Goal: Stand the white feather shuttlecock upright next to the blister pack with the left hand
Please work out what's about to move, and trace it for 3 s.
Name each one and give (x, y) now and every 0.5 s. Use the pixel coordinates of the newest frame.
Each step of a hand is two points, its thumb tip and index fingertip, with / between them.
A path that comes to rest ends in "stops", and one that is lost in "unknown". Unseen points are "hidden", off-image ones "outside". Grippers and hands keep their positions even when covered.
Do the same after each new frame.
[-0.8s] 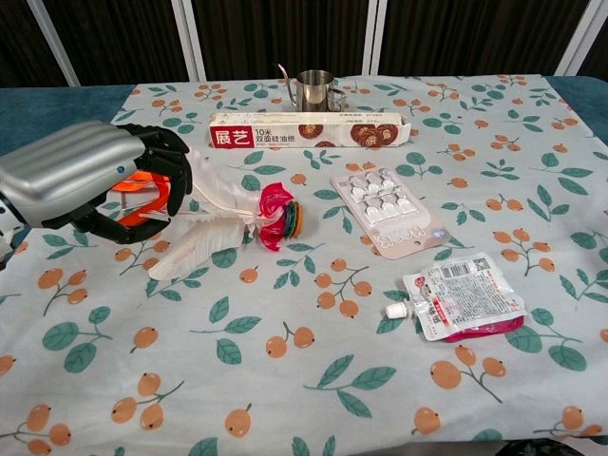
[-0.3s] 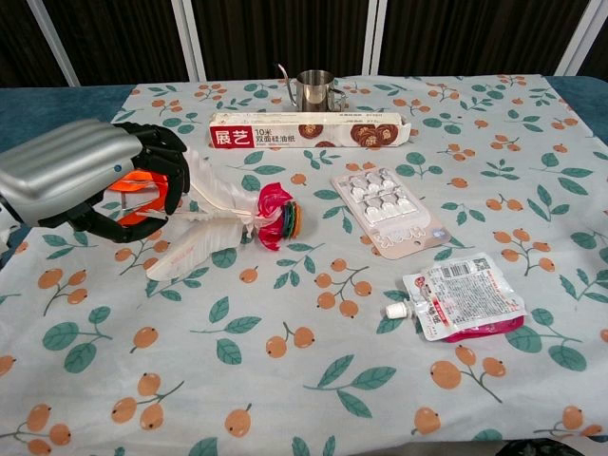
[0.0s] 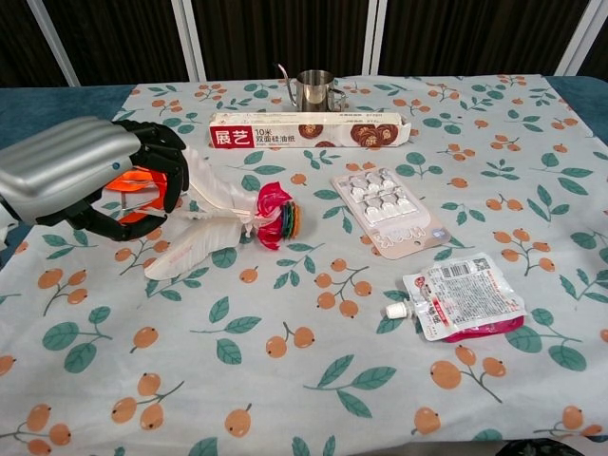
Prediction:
white feather shuttlecock: (228, 217) (229, 217) (238, 200) (269, 174) (307, 170) (315, 170) (315, 170)
left robot hand: (163, 219)/(168, 209) (165, 218)/(169, 208) (187, 194)/(193, 185) (240, 158)/(248, 152) (299, 169)/(369, 114) (293, 119)/(367, 24) (93, 103)/(136, 1)

